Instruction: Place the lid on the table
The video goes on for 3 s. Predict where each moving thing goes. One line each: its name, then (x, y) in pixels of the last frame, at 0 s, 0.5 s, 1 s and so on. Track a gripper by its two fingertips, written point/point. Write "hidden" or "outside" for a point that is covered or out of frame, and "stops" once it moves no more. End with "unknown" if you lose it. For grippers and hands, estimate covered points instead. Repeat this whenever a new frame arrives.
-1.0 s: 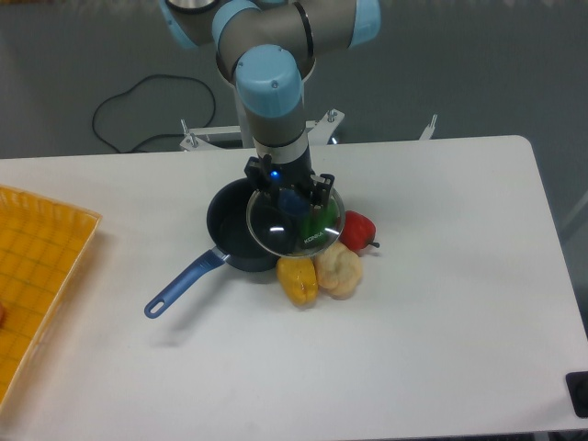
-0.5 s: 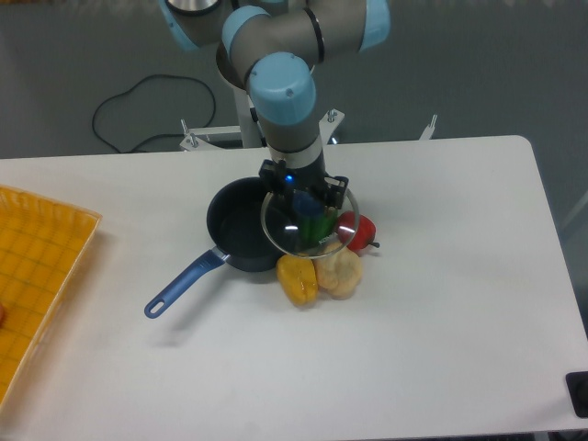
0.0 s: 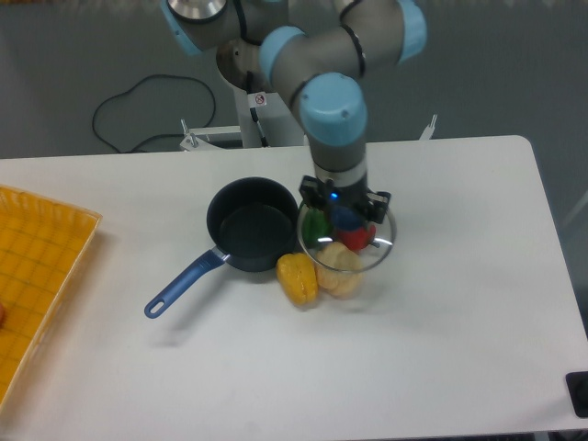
glass lid with blue knob: (346, 234) (387, 255) (418, 270) (437, 282) (436, 285) (434, 286) (431, 286)
gripper: (364, 225)/(334, 218) (409, 248)/(378, 242) (436, 260)/(405, 254) (458, 277)/(427, 271) (456, 279)/(426, 272) (450, 280)/(420, 273) (451, 280)/(418, 272)

